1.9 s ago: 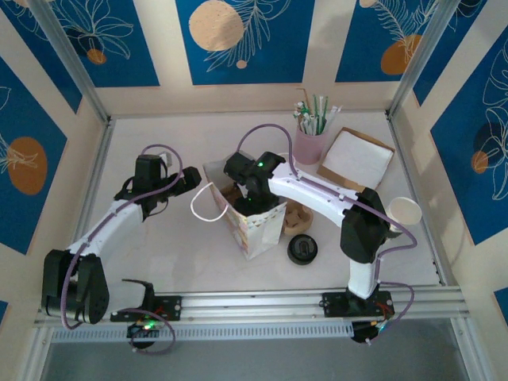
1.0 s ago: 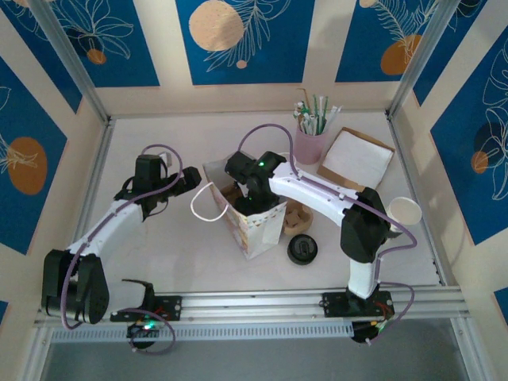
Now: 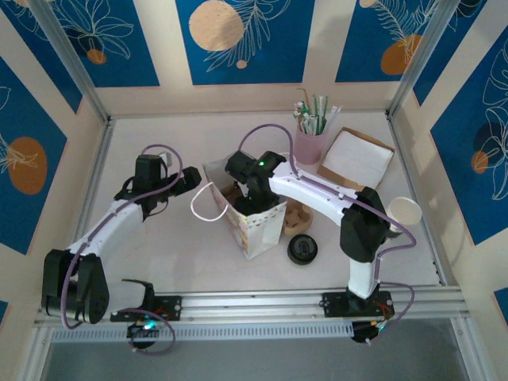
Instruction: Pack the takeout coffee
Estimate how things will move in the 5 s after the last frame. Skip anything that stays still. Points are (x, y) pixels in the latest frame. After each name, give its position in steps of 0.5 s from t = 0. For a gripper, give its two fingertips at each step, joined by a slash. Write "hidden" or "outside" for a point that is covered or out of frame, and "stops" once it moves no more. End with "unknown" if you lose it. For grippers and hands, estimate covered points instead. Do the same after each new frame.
robot's right gripper: (245, 222)/(262, 215) (245, 223)/(262, 216) (245, 221)/(262, 214) (244, 223)/(263, 214) (244, 224)/(265, 215) (244, 225)/(268, 214) (243, 226)/(271, 212) (242, 224)/(269, 210) (242, 219)/(270, 206) (240, 215)/(269, 201) (240, 211)/(270, 197)

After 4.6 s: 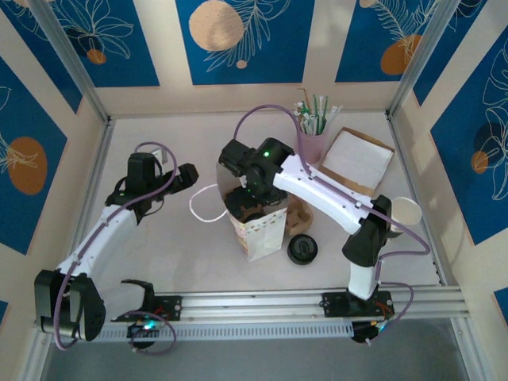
robot's left gripper: (170, 181)/(193, 172) (170, 181)/(193, 172) (169, 181)/(192, 171) (163, 175)/(187, 165) (158, 167)/(182, 158) (154, 166)/(178, 159) (147, 172)/(172, 167) (154, 169)/(179, 161) (173, 161)/(196, 151) (174, 151)/(196, 141) (177, 152)/(198, 141)
robot's right gripper: (240, 214)/(269, 200) (240, 211)/(270, 197) (242, 204)/(273, 191) (243, 197)/(275, 186) (252, 192)/(284, 182) (284, 180)/(315, 178) (309, 173)/(336, 176) (326, 163)/(346, 171) (325, 144)/(337, 148) (334, 103)/(344, 107) (330, 112)/(334, 113)

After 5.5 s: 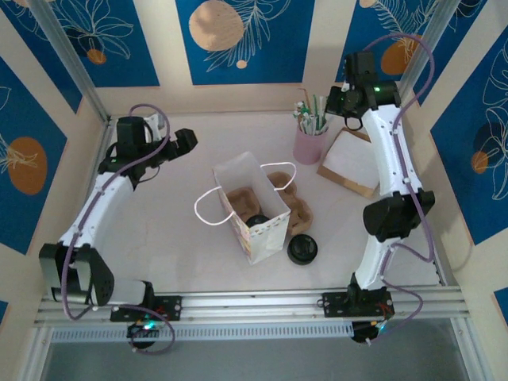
white wrapped straw: (323, 126) (325, 110) (294, 142) (263, 174) (249, 195) (246, 208) (244, 216) stops
robot's left gripper: (174, 148)/(195, 138) (160, 143)/(182, 137) (157, 158)/(177, 156) (178, 174)/(198, 172) (181, 173)/(202, 173) (182, 170)/(204, 170) (190, 133)/(214, 134) (212, 132)/(234, 129) (217, 138)/(237, 135) (216, 143)/(235, 140) (215, 144)/(235, 141)
robot's right gripper: (337, 106)/(338, 106) (340, 96)/(342, 96) (294, 151)/(296, 150) (258, 169)/(260, 167) (243, 171)/(246, 169) (230, 172)/(245, 165) (294, 136)/(315, 136) (343, 144)/(361, 154) (335, 150)/(347, 156) (335, 155)/(343, 159) (334, 159)/(341, 163)

